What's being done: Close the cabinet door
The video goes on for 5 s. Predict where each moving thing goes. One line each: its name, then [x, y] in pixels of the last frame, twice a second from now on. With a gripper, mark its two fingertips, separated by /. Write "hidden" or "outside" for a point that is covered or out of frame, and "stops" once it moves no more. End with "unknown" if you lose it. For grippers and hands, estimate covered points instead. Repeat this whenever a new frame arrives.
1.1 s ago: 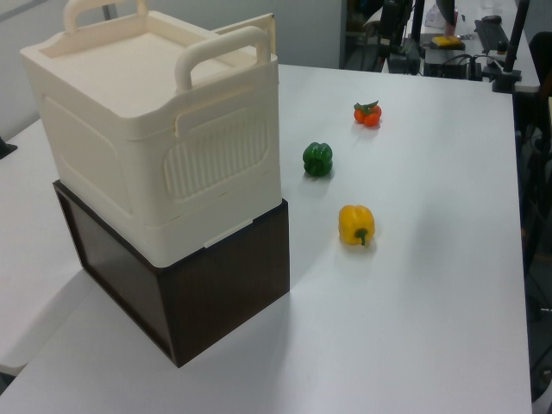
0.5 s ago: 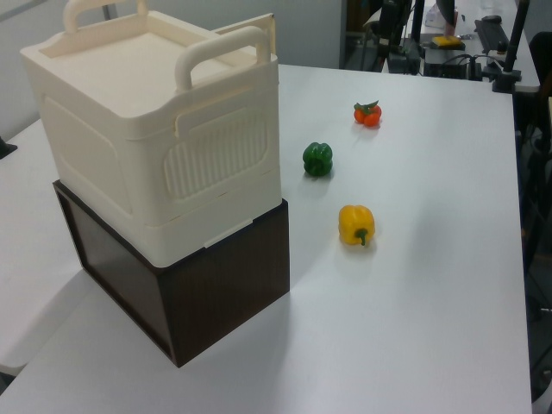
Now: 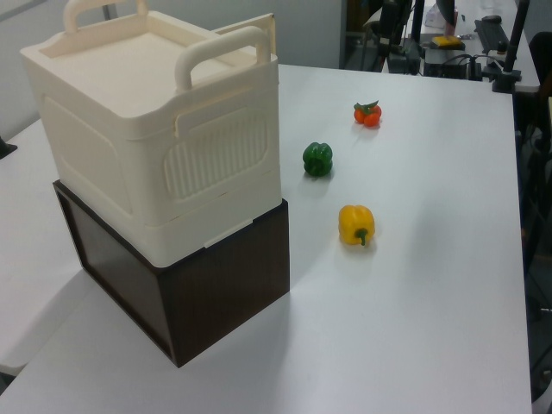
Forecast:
cream cabinet door: [246, 61] [246, 61] [246, 61] [246, 61] [246, 61] [246, 61] [247, 62] [253, 66] [259, 72] [263, 77] [260, 86]
gripper: [395, 45]/[384, 56] [386, 53]/[384, 56] [363, 44]/[363, 44] [327, 20]/[327, 20] [296, 8]/[295, 8] [271, 20]/[271, 20] [261, 27]/[261, 27] [259, 36]/[258, 36] [271, 58]/[270, 58] [269, 77]/[269, 77] [263, 92]/[262, 91]

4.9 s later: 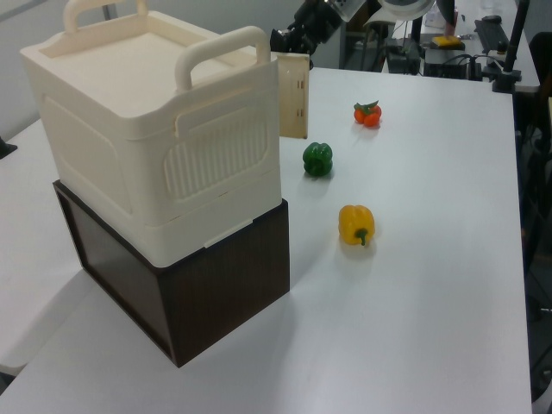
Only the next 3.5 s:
gripper: [264, 89]/[263, 89] [259, 103]/[259, 103] [258, 117]/[258, 117] [249, 111]/[249, 111] [258, 117]/[257, 117] [309, 107]/[306, 106] [374, 72]/[358, 76] [394, 58]/[376, 67]

